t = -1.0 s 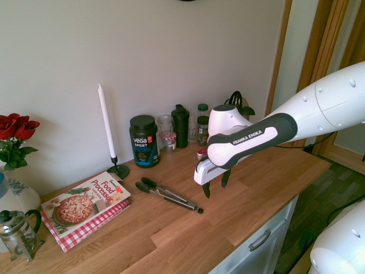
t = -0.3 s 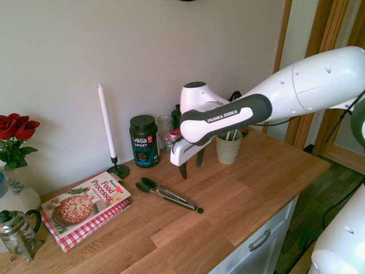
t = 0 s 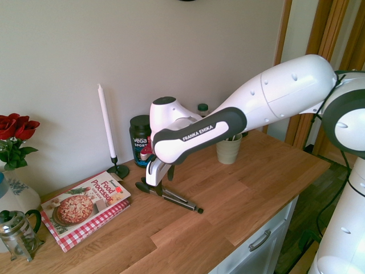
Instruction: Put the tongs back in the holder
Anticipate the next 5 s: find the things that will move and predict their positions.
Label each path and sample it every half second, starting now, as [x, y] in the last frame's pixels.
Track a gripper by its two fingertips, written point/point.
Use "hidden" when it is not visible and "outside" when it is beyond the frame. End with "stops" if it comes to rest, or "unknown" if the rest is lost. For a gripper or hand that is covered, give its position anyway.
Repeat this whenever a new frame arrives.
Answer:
metal tongs with black tips: [167, 194] [166, 194] [164, 194] [164, 196] [163, 197] [163, 195] [162, 162] [188, 118] [221, 99] [233, 104] [228, 114]
white robot gripper with black fingers: [160, 196]/[171, 181] [155, 204]/[164, 189] [152, 205]/[160, 190] [152, 203]/[158, 193] [153, 201]/[157, 196] [155, 199]/[158, 193] [154, 163]/[157, 158] [182, 116]/[186, 112] [216, 92]/[222, 90] [229, 97]/[235, 95] [224, 107]/[231, 105]

